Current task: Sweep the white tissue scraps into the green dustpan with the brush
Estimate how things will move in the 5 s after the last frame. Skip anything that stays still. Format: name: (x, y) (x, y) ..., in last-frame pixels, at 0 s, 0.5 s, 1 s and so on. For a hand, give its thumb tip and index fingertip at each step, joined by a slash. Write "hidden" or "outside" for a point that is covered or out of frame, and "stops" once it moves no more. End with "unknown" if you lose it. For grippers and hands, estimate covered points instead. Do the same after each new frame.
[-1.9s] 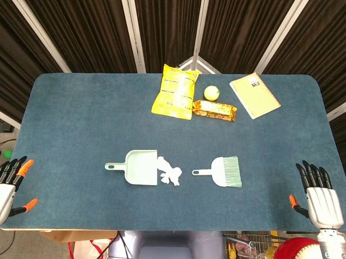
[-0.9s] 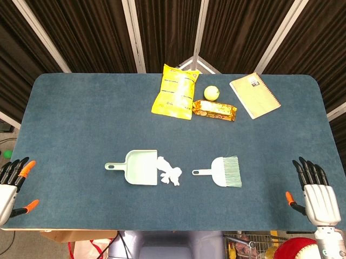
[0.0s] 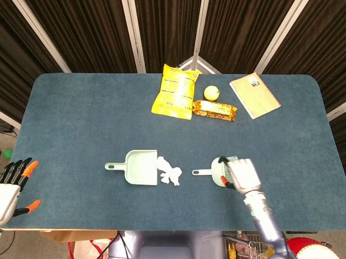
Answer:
green hand brush: (223, 172) (223, 172) (223, 172) (222, 172) (219, 173) (214, 170) stops
left robot hand: (39, 201)/(37, 161) (40, 201)/(38, 162) (40, 201)/(38, 162) (40, 201)/(38, 162) (41, 201)/(40, 161) (53, 196)/(54, 159) (85, 182)/(88, 160) (106, 176)/(110, 160) (111, 172)/(115, 159) (114, 171)/(116, 160) (114, 173)/(117, 164)
right robot hand: (222, 177)/(220, 161) (208, 177)/(205, 163) (205, 177)/(203, 165) (207, 178)/(205, 167) (204, 179)/(203, 170) (201, 175)/(201, 166) (203, 174)/(203, 165) (205, 173)/(204, 164) stops

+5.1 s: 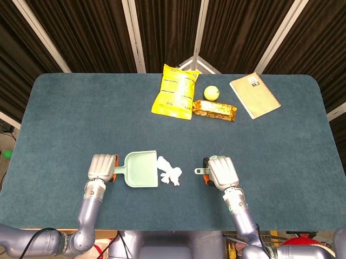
green dustpan: (137, 169) (138, 170) (141, 171) (148, 171) (151, 172) stops
green hand brush: (214, 171) (208, 172) (197, 174) (178, 178) (174, 173) (183, 172) (173, 175) (162, 169) (184, 161) (170, 182) (167, 175)
white tissue scraps: (169, 172) (169, 172) (169, 172) (170, 173) (168, 174) (172, 172) (169, 173) (155, 175) (156, 174) (154, 177) (154, 173)
left robot hand: (115, 174)/(117, 165) (115, 174)/(118, 166) (119, 175)/(121, 166) (126, 175)/(128, 166) (129, 176)/(131, 167) stops
right robot hand: (205, 174)/(204, 166) (200, 176)/(199, 166) (189, 179)/(189, 169) (170, 185)/(169, 175) (167, 178)/(166, 168) (177, 176)/(176, 167) (168, 181)/(167, 172) (159, 176)/(157, 166) (180, 167)/(178, 158) (165, 188)/(163, 178) (163, 180)/(162, 170)

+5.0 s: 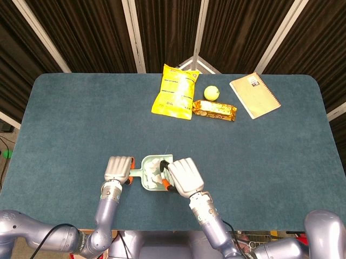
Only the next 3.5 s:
green hand brush: (167, 175) (176, 160) (185, 156) (206, 150) (215, 152) (202, 161) stops
left robot hand: (131, 177)/(133, 168) (131, 178)/(132, 168) (127, 176)/(129, 155) (116, 173)/(118, 146) (101, 177)/(102, 141) (85, 181)/(84, 141) (63, 191)/(62, 152) (38, 201)/(35, 162)
right robot hand: (163, 180)/(162, 170) (175, 168)/(174, 158) (184, 165)/(184, 155) (208, 155)/(206, 142) (222, 156)/(218, 132) (231, 161)/(226, 132) (255, 175)/(254, 145) (292, 189)/(298, 159)

